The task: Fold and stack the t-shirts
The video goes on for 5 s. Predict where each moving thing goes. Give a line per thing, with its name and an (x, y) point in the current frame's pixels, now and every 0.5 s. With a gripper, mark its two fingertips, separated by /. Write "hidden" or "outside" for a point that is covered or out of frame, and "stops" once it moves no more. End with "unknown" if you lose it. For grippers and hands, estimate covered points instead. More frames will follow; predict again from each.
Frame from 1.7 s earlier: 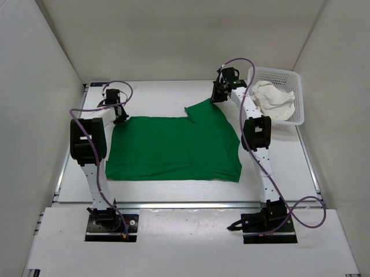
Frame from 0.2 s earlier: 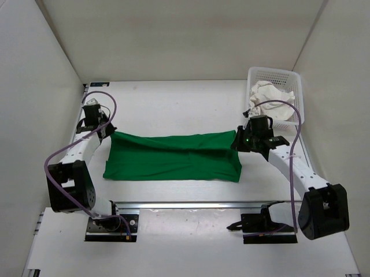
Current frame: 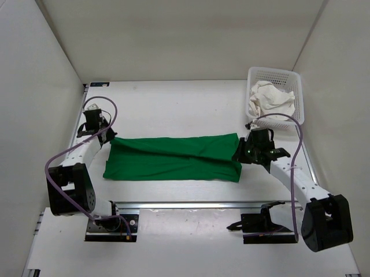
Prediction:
green t-shirt: (174, 158) (174, 161) (175, 162) (175, 162) (175, 162) (175, 162) (175, 164) (175, 165) (175, 165) (174, 161) (167, 142)
robot's left gripper: (112, 135)/(112, 135) (110, 144)/(113, 141) (138, 136)/(141, 134) (150, 144)/(152, 143) (152, 147)/(154, 145) (154, 146)/(155, 145) (158, 146)/(160, 145) (149, 146)/(150, 144) (154, 148)/(155, 147) (157, 135)/(159, 134) (157, 138)/(159, 137)
robot's right gripper: (232, 158)/(234, 158) (231, 171)/(235, 172) (211, 153)/(215, 153) (206, 152)/(212, 152) (201, 155)/(204, 154) (198, 175)/(201, 175) (206, 161)/(208, 161) (211, 180)/(213, 180) (200, 179)/(201, 179) (206, 160)/(208, 160) (187, 120)/(188, 120)

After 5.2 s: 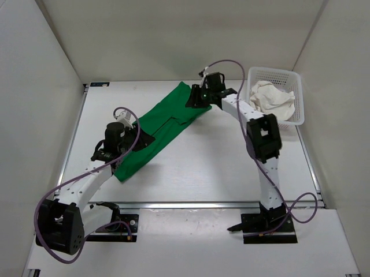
green t-shirt: (161, 129) (161, 129) (175, 135) (193, 142) (195, 142) (195, 142) (195, 144) (195, 143) (195, 131) (195, 126) (196, 126)
robot's left gripper: (151, 139)/(154, 138) (145, 142)/(148, 141) (146, 142)/(149, 141) (153, 150)/(156, 149) (161, 176)/(167, 176) (172, 187)/(176, 187) (174, 192)/(177, 192) (169, 194)/(169, 194) (173, 146)/(173, 146) (173, 128)/(173, 128) (170, 124)/(176, 123)
robot's right gripper: (185, 107)/(191, 107) (165, 150)/(172, 149) (157, 149)/(159, 148) (206, 152)/(210, 152) (211, 144)/(217, 145) (218, 169)/(224, 171) (216, 191)/(219, 192) (216, 201)/(217, 201) (219, 149)/(221, 149) (217, 130)/(218, 130) (219, 127)/(221, 127)

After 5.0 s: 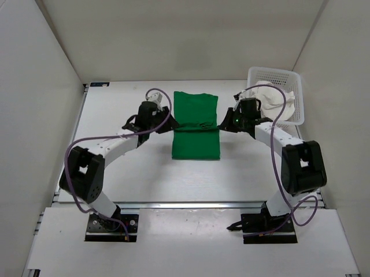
green t-shirt: (196, 126) (196, 126) (196, 126) (196, 126) (196, 129) (191, 153) (194, 136) (191, 125) (191, 124) (172, 119) (118, 105)
robot's left gripper: (172, 126)/(178, 125) (176, 152)/(180, 151) (170, 153)/(176, 151) (172, 156)/(177, 154) (176, 158)/(176, 158) (164, 183)/(164, 183) (173, 125)/(173, 125) (164, 115)/(166, 114) (160, 129)/(171, 123) (177, 122)/(177, 122) (109, 110)/(110, 107)
robot's right gripper: (218, 128)/(220, 128) (195, 136)/(196, 136) (205, 128)/(206, 128) (217, 155)/(224, 158) (216, 157)/(218, 157) (212, 190)/(214, 190) (216, 124)/(218, 124) (209, 105)/(210, 105) (209, 100)/(219, 102) (202, 125)/(210, 127) (197, 146)/(205, 146)

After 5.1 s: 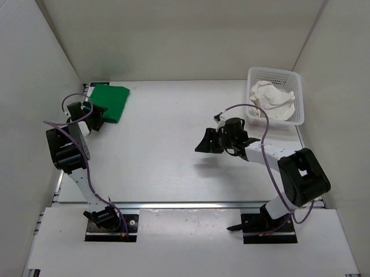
green t-shirt: (108, 103) (97, 104) stops
white t-shirt: (272, 101) (272, 101) (272, 101) (272, 101) (271, 101) (267, 98) (216, 126) (186, 145) (186, 151) (186, 156) (186, 159)
robot's left gripper: (103, 120)/(107, 109) (108, 118)/(113, 104) (173, 117)/(186, 113) (182, 151)/(196, 151) (180, 149)/(194, 151) (176, 149)/(190, 148) (145, 146)/(156, 137) (141, 140)/(145, 138) (143, 167)/(152, 165) (151, 171)/(157, 169) (149, 171)/(159, 169)
robot's right gripper: (195, 149)/(203, 150) (193, 158)/(208, 159) (205, 123)/(221, 125) (270, 94)/(273, 96) (259, 96)/(261, 97) (268, 80)/(269, 80) (231, 41)/(233, 40) (226, 112)/(234, 116) (200, 167)/(205, 166) (205, 171)/(213, 170) (204, 169)/(212, 170)

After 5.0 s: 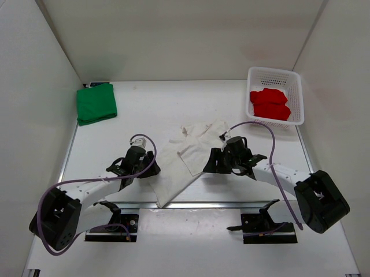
white t-shirt: (186, 159) (186, 159) (186, 159) (186, 153) (186, 131) (193, 111) (199, 118) (193, 126) (188, 134) stops
robot's left gripper: (150, 171)/(159, 169) (148, 173)/(158, 172) (155, 174)/(163, 173) (159, 174)/(159, 174) (140, 107)/(140, 107) (104, 69)/(104, 69) (127, 118)/(127, 118) (120, 112)/(134, 104) (114, 140)/(119, 136) (107, 146)/(110, 141) (110, 142)/(110, 142)
robot's right gripper: (204, 170)/(212, 170) (202, 168)/(206, 169) (203, 165)/(208, 167) (204, 158)/(205, 158) (224, 80)/(226, 80) (242, 39)/(244, 38) (224, 40)/(225, 40) (226, 59)/(233, 63) (202, 141)/(204, 141) (216, 161)/(218, 161) (219, 167)/(226, 168)

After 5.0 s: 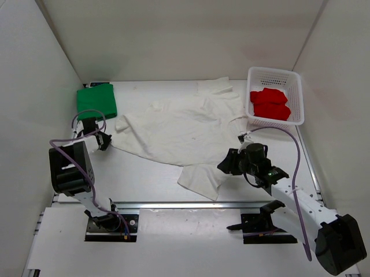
white t-shirt: (188, 134) (190, 134) (189, 132) (189, 132) (190, 132) (191, 130) (193, 119) (195, 108) (199, 125) (187, 83) (182, 73)
robot's left gripper: (110, 142)/(110, 142) (124, 137)/(124, 137) (128, 151)/(128, 151) (138, 157)/(138, 157) (142, 157)/(142, 157) (143, 154)/(143, 154) (138, 109)/(138, 109) (108, 64)/(108, 64) (133, 84)/(133, 84) (89, 34)/(89, 34) (109, 90)/(109, 90)
robot's right gripper: (218, 166)/(224, 166) (235, 167)/(238, 168) (227, 130)/(234, 133) (226, 176)/(234, 178) (226, 182)/(235, 183) (226, 184)/(228, 184) (238, 125)/(240, 125) (257, 74)/(260, 73) (234, 64)/(236, 64) (268, 9)/(270, 9) (244, 99)/(246, 99)

